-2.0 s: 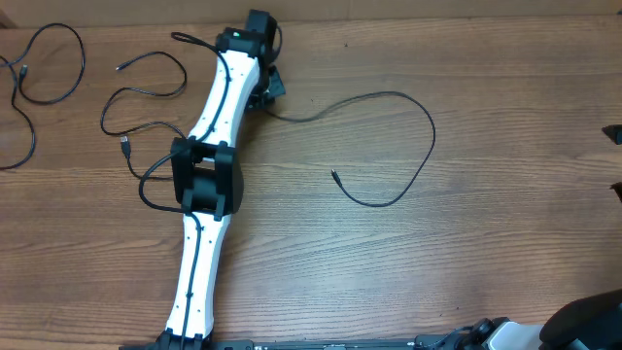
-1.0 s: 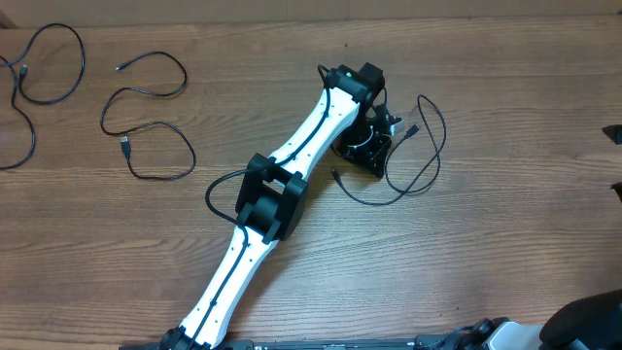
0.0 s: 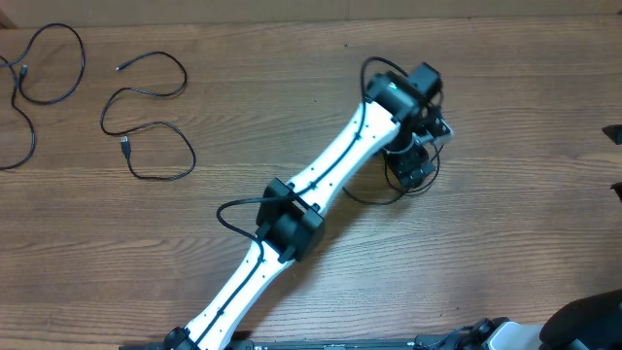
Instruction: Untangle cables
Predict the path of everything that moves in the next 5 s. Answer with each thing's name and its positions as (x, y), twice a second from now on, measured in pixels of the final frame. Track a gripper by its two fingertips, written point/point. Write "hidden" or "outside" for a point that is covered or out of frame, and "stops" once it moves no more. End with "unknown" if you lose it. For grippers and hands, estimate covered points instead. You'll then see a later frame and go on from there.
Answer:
black USB cable: (402, 159) (402, 159) (402, 159) (401, 158) (394, 152) (383, 139) (355, 98) (234, 95) (107, 136) (76, 194) (75, 206)
robot's left gripper: (396, 155)/(418, 184) (397, 164)/(415, 199) (398, 168)/(414, 199) (402, 168)/(417, 198) (404, 186)/(404, 186) (392, 153)/(392, 154) (272, 32)/(272, 32) (139, 16)/(140, 17) outside outside outside

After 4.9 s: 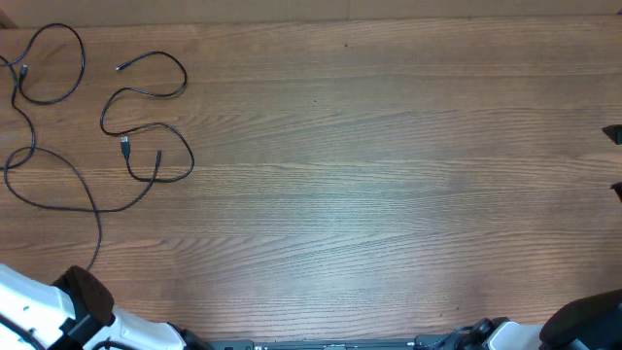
black USB cable: (75, 206) (75, 206) (75, 206) (75, 206) (74, 207) (72, 214) (72, 217) stops
robot's left gripper: outside outside (61, 200)/(64, 197) (74, 241)/(100, 211) (93, 233)/(97, 229) (93, 257)/(93, 257) (76, 283)/(96, 240) (89, 260)/(112, 219) (112, 189)/(147, 159) (151, 173)/(191, 152) (170, 174)/(210, 157)

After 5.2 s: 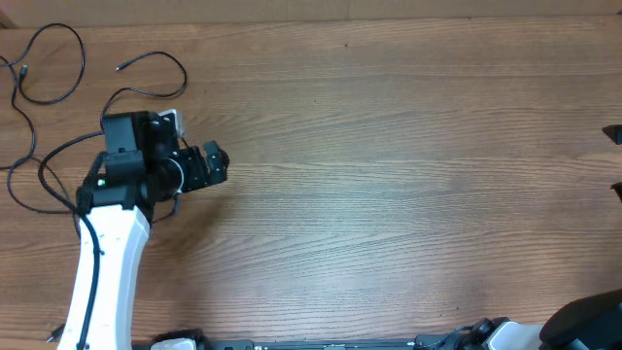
robot's left gripper: (182, 171)/(225, 158) (189, 169)/(239, 167) (187, 176)/(239, 179) (187, 193)/(240, 202) (187, 195)/(241, 203) (187, 193)/(240, 200) (188, 195)/(240, 201) (189, 206)/(241, 211) (183, 226)/(237, 235) (185, 216)/(237, 227) (187, 204)/(240, 218)

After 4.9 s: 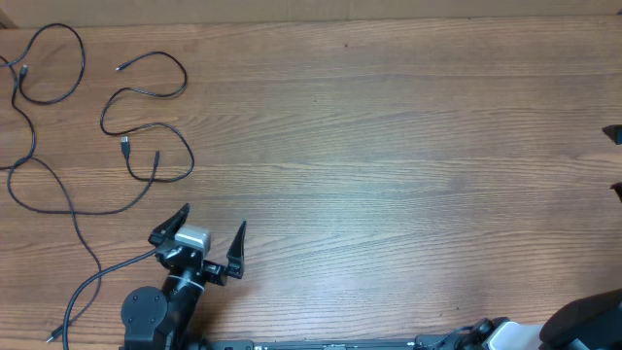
robot's left gripper: (190, 206)/(242, 221) (185, 203)/(237, 214) (173, 201)/(226, 208) stops

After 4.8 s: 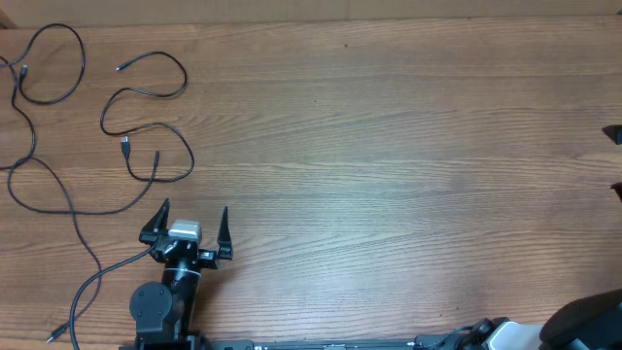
robot's right gripper: (608, 132)/(618, 183) (609, 135)/(620, 186) (538, 124)/(563, 166) (445, 114)/(485, 136) (464, 154)/(506, 172) (480, 169)/(524, 181) (470, 185)/(512, 192) (442, 197)/(491, 192) stops

